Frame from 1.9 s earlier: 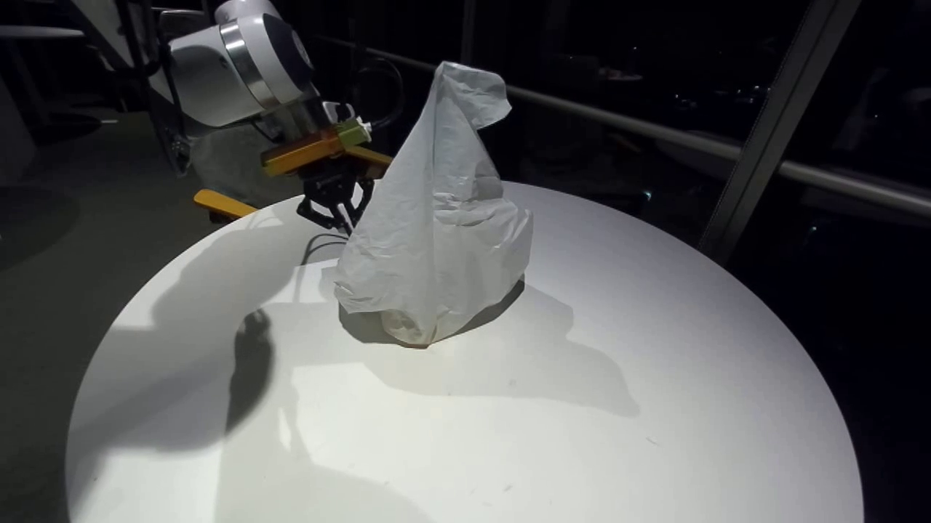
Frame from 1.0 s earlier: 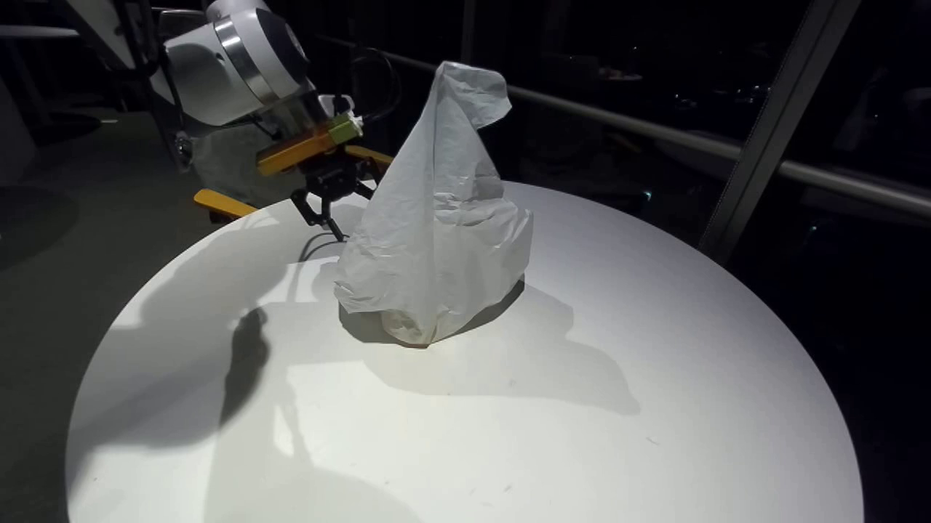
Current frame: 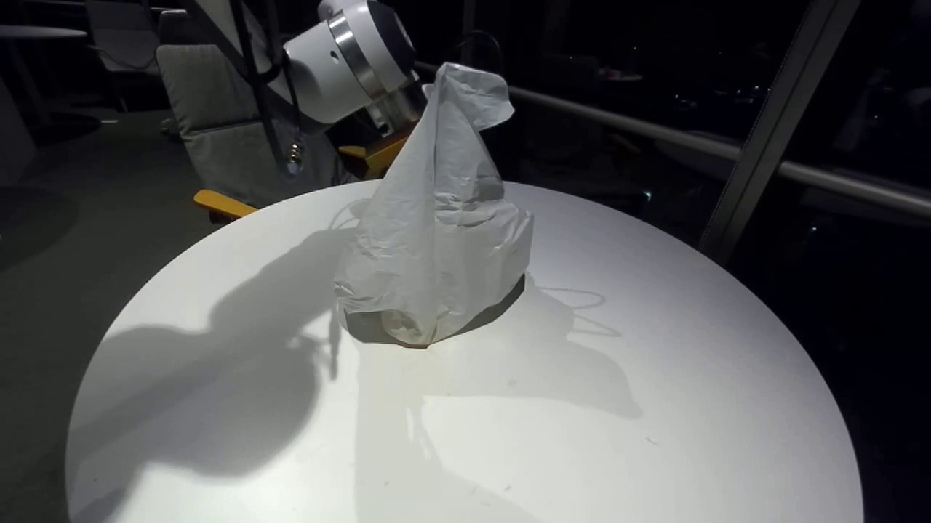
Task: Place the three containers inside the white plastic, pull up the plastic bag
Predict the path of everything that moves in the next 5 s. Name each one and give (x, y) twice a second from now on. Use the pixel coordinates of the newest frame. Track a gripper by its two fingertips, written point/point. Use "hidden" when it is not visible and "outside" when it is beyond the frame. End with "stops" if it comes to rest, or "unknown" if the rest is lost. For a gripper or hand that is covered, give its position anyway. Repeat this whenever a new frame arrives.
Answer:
gripper: (485, 206)/(439, 229) (458, 193)/(409, 208) (428, 193)/(376, 202) (389, 223)/(338, 229) (392, 234)/(343, 242) (395, 228)/(345, 237) (397, 231)/(347, 239) (413, 235)/(364, 245) (405, 252)/(377, 258) (396, 240)/(393, 241) (398, 186)/(394, 187)

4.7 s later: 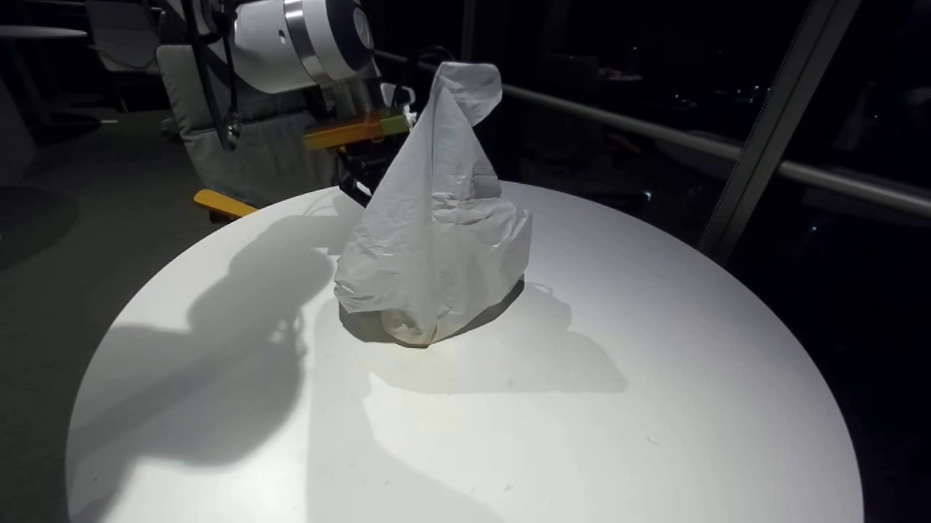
gripper: (397, 227)/(394, 227) (396, 170)/(392, 170) (395, 195)/(376, 198) (435, 229)/(396, 249) (437, 220)/(397, 244) (428, 237)/(385, 257) (420, 259)/(391, 270) (400, 251)/(398, 252) (391, 256)/(391, 256) (399, 193)/(399, 193) (399, 153)/(398, 154)

